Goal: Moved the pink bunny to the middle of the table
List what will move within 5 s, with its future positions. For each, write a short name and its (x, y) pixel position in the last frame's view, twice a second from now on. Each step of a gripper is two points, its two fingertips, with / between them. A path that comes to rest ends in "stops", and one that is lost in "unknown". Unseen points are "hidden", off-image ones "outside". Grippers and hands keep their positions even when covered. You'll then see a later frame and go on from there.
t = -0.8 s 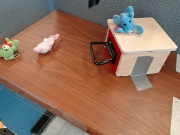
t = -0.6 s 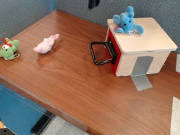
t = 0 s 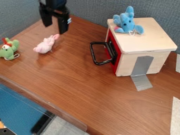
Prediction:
pink plush bunny: (46, 45) (46, 45) (46, 45) (51, 40) (59, 50) (64, 64) (57, 72) (55, 86) stops
black robot gripper: (48, 26)/(62, 33) (36, 36)/(50, 45) (35, 43)/(47, 51) (41, 41)/(50, 47) (48, 52)/(56, 58) (53, 65)/(61, 73) (44, 71)/(57, 81) (41, 59)/(58, 72) (41, 57)/(57, 70) (40, 56)/(56, 68) (40, 55)/(55, 67)

